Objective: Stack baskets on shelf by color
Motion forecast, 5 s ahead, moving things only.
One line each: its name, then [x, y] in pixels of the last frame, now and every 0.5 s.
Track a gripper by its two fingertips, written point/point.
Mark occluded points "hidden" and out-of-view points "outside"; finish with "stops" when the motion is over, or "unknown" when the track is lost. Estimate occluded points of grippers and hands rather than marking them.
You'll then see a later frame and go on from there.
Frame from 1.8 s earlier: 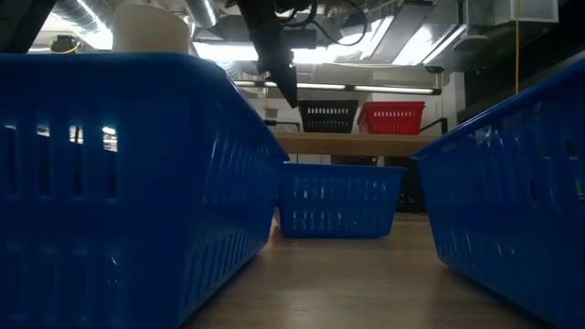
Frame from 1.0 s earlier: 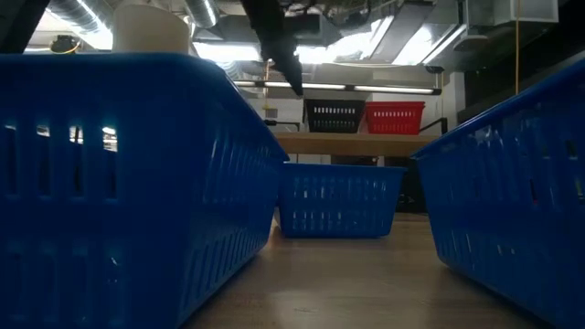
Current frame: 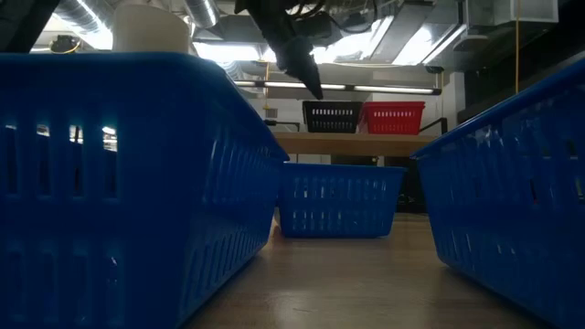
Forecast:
robot's left gripper: [325, 95]/[325, 95] [322, 76]/[322, 77] [317, 83]/[317, 82] [326, 107]/[326, 106] [318, 114]/[318, 114] [316, 112]/[317, 113] [309, 105]/[310, 106] [312, 105]/[312, 106] [311, 105]/[312, 106] [297, 64]/[298, 64] [236, 25]/[235, 23]
robot's right gripper: outside outside [553, 39]/[544, 47] [560, 41]/[551, 48] outside/[583, 37] outside outside outside outside [446, 48]/[445, 51] [346, 58]/[348, 58]

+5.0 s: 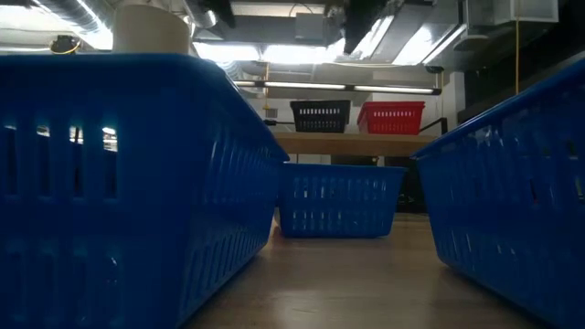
robot's left gripper: [236, 25]/[235, 23] [227, 33]/[226, 31] stops
robot's right gripper: [346, 58]/[348, 58] [309, 117]/[311, 118] [303, 121]/[305, 121] [297, 119]/[300, 119] [278, 98]/[280, 100] [284, 108]/[285, 108] [286, 103]/[288, 104] [315, 118]/[317, 117] [309, 117]/[311, 117] [305, 115]/[309, 116] [312, 105]/[314, 105]

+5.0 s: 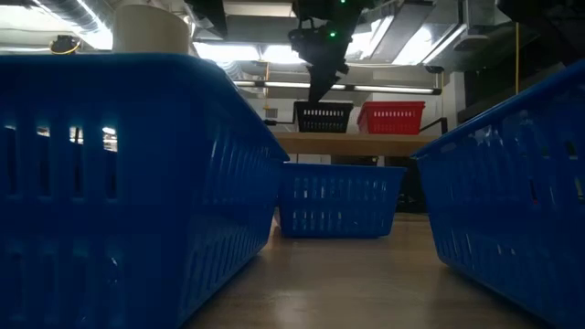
blue plastic basket: [338, 200] [338, 200] [338, 200] [338, 200] [338, 200] [338, 200] [338, 200] [338, 200] [339, 200] [332, 185] [293, 112]
robot's left gripper: [229, 34]/[228, 32] [229, 34]/[228, 31] [235, 31]/[235, 28] [236, 31]/[235, 29] [237, 30]/[237, 28] [238, 30]/[237, 28] [229, 5]/outside outside outside outside outside
robot's right gripper: [312, 105]/[314, 105] [337, 122]/[338, 122] [342, 123]/[343, 123] [324, 114]/[324, 116] [327, 114]/[326, 116] [346, 89]/[346, 90] [378, 42]/[375, 52] [358, 121]/[354, 125] [353, 166]/[349, 168] [356, 198]/[353, 197] [301, 20]/[301, 20]

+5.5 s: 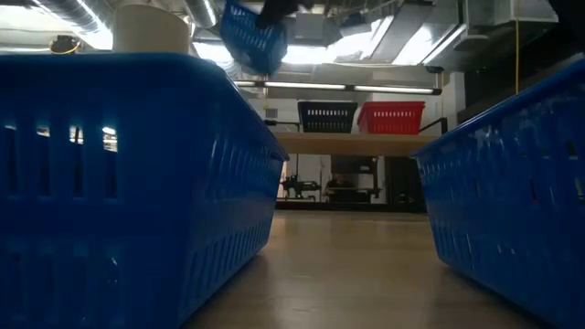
blue plastic basket: [254, 38] [259, 68] [263, 99] [265, 113] stops
blue plastic basket: [528, 201] [528, 201] [528, 201] [528, 201] [528, 201] [528, 201] [528, 201] [528, 201] [528, 201] [517, 204] [497, 206]
robot's left gripper: outside outside outside outside outside outside outside outside [225, 49]/[221, 45] [226, 47]/[222, 43] [231, 45]/[227, 40]
robot's right gripper: [257, 28]/[257, 28] [266, 98]/[266, 98] [266, 106]/[266, 106] [269, 108]/[270, 108] [263, 104]/[265, 104] [261, 79]/[263, 79] [340, 42]/[341, 46] [478, 65]/[471, 72] outside/[581, 106] outside [409, 182]/[407, 180]

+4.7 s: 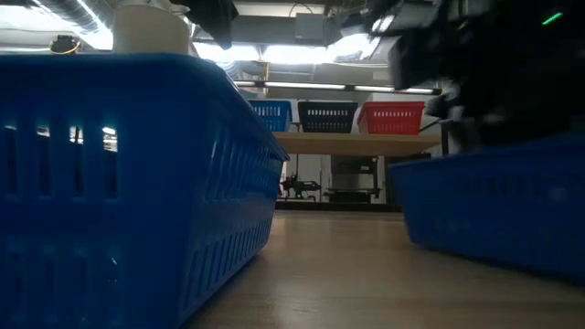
blue plastic basket: [510, 207] [489, 206] [489, 206] [489, 206] [454, 123] [286, 5] [269, 63] [268, 81] [268, 98] [265, 110] hidden
robot's left gripper: [231, 44]/[227, 40] [232, 47]/[229, 43] [232, 47]/[229, 43] [233, 47]/[230, 43] [221, 40]/[217, 37] outside outside [199, 2]/outside [197, 4]/[194, 2] [197, 4]/[194, 2] [171, 26]/[167, 19]
robot's right gripper: [471, 226]/[467, 223] [393, 112]/[392, 113] outside/[572, 53] outside [509, 122]/[508, 123] [288, 9]/[288, 9] [262, 74]/[263, 74] [270, 89]/[270, 89] [270, 89]/[272, 90] [263, 83]/[266, 86] [349, 73]/[347, 81]

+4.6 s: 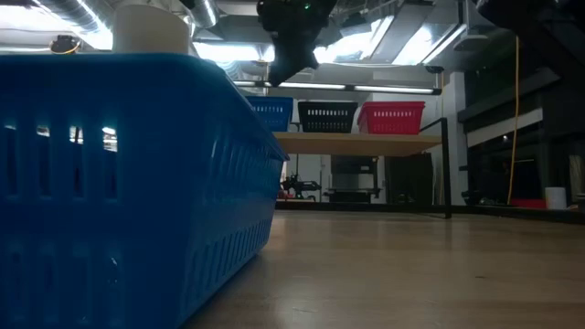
red plastic basket: hidden hidden [398, 202] [401, 202] [406, 202] [407, 202] [407, 202] [408, 202] [380, 49] [403, 43] [383, 71]
robot's left gripper: [196, 4]/[194, 2] [147, 73]/[143, 68] [206, 206]/[204, 206] [245, 124]/[243, 123] [197, 50]/[195, 48] [173, 57]/[171, 55] [164, 60]/[162, 58] [158, 50]/[155, 48] [156, 28]/[155, 26] stops
robot's right gripper: [269, 85]/[273, 88] [380, 72]/[377, 81] outside/[582, 92] [478, 107]/[472, 114] [425, 181]/[424, 182] [421, 190]/[417, 189] [399, 183]/[397, 179] [414, 203]/[414, 202] [387, 42]/[386, 42] [409, 40]/[409, 40] [391, 62]/[391, 62]

